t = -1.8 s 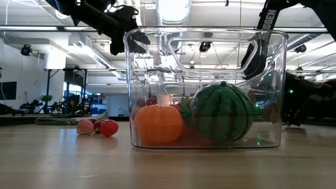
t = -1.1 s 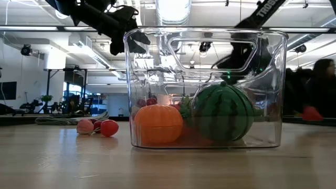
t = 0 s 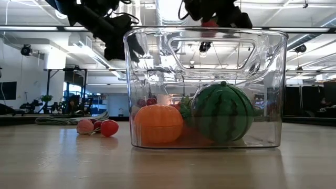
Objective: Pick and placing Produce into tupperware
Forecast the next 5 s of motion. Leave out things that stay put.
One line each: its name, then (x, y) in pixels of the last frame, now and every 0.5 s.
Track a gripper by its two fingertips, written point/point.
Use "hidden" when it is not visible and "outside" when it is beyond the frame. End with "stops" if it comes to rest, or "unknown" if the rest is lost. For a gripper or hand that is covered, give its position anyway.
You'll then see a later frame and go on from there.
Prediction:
red toy strawberry: (209, 26) (191, 99) stops
robot's left gripper: (137, 61)/(142, 54) (116, 74)/(120, 72) (92, 106)/(100, 105) (90, 119)/(96, 120) (93, 121)/(96, 121) (109, 98)/(111, 97) (142, 32)/(142, 27) (166, 51)/(167, 45) (163, 73)/(171, 55) (124, 59)/(133, 47) (101, 75)/(109, 69)
robot's right gripper: (207, 22)/(214, 33) (188, 17)/(204, 31) (197, 16)/(212, 26) (201, 21)/(215, 29) (202, 23)/(215, 30) (203, 22)/(217, 30) (220, 11)/(235, 18) (242, 13)/(256, 20) (245, 42)/(261, 47) (225, 96)/(240, 99) (218, 120)/(230, 120)

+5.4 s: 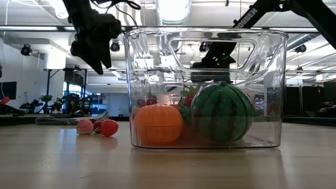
robot's left gripper: (102, 73)/(109, 68) (102, 73)/(109, 67) (102, 73)/(109, 68) (102, 74)/(109, 68) (94, 85)/(101, 82) (86, 110)/(95, 108) (85, 123)/(95, 124) (92, 125)/(98, 125) (95, 123)/(97, 123) (145, 36)/(145, 33) (174, 32)/(173, 21)
robot's right gripper: (220, 123)/(229, 123) (224, 123)/(226, 123) (213, 66)/(214, 67) (207, 36)/(210, 42) (204, 20)/(214, 39) outside/(218, 18) outside/(218, 11) outside/(218, 11) outside/(218, 11) outside/(228, 14) outside

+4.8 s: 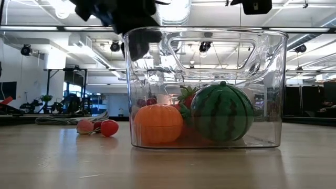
robot's left gripper: (162, 39)/(161, 33) (156, 55)/(159, 32) (96, 72)/(100, 61) (77, 104)/(68, 97) (89, 66)/(87, 54) (88, 53)/(90, 45) (89, 57)/(90, 52) (89, 58)/(91, 53) (89, 60)/(91, 55) (88, 60)/(90, 56) (87, 61)/(89, 57)
robot's right gripper: outside/(232, 4) outside outside/(239, 4) outside/(238, 5) (218, 48)/(230, 55) (187, 94)/(197, 99) (188, 110)/(199, 111) (189, 117)/(199, 118) (187, 117)/(195, 119) (188, 119)/(195, 121) (190, 119)/(193, 120)

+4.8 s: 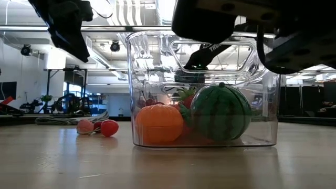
pink toy lychee: (85, 127) (85, 127) (85, 127) (85, 127) (85, 127) (85, 127) (85, 127) (85, 127) (79, 103) (132, 31) (161, 48)
robot's left gripper: (88, 60)/(89, 56) (91, 59)/(93, 55) (95, 67)/(97, 63) (79, 91)/(83, 82) (76, 107)/(65, 101) (88, 122)/(81, 123) (91, 125)/(86, 125) (85, 128)/(82, 128) (82, 105)/(79, 104) (135, 35)/(134, 33) (163, 52)/(162, 46)
robot's right gripper: (189, 120)/(193, 121) (188, 100)/(191, 101) (197, 27)/(197, 31) (198, 19)/(199, 33) outside/(214, 6) outside/(226, 5) (224, 4)/(229, 13) (224, 1)/(230, 11) (224, 1)/(230, 10) (224, 0)/(230, 10) outside/(234, 6)

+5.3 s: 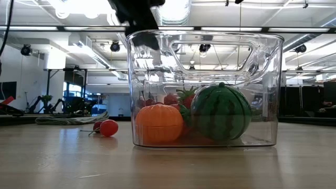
robot's left gripper: (158, 49)/(156, 34) (95, 49)/(94, 32) (89, 44)/(86, 25) (87, 74)/(79, 59) (93, 108)/(78, 102) (108, 116)/(99, 113) (106, 124)/(98, 123) (103, 128)/(94, 128) (107, 127)/(99, 127) (107, 126)/(101, 126) (102, 129)/(97, 130)
robot's right gripper: outside/(236, 3) outside/(231, 10) (202, 9)/(207, 21) (198, 11)/(206, 21) (213, 17)/(219, 24) (216, 17)/(221, 23) (218, 18)/(223, 24) stops

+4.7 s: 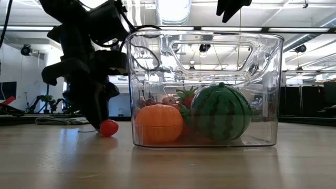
dark red toy cherry: (99, 127) (99, 127) hidden (132, 72) (153, 86) (173, 100) (177, 103) stops
robot's left gripper: (105, 127)/(100, 128) (103, 129)/(98, 130) (105, 128)/(102, 128) (133, 75)/(131, 74) (176, 49)/(173, 45) (152, 66)/(143, 53) (116, 95)/(101, 86) (122, 116)/(112, 110) (120, 123)/(111, 119) (117, 133)/(108, 132) (113, 133)/(108, 133)
robot's right gripper: (219, 16)/(224, 22) (219, 16)/(224, 22) (219, 16)/(224, 22) (219, 15)/(225, 20) (227, 9)/(234, 15) (234, 8)/(241, 14) (234, 9)/(241, 15) (234, 9)/(241, 15) (234, 9)/(241, 15) (239, 4)/(244, 12) outside

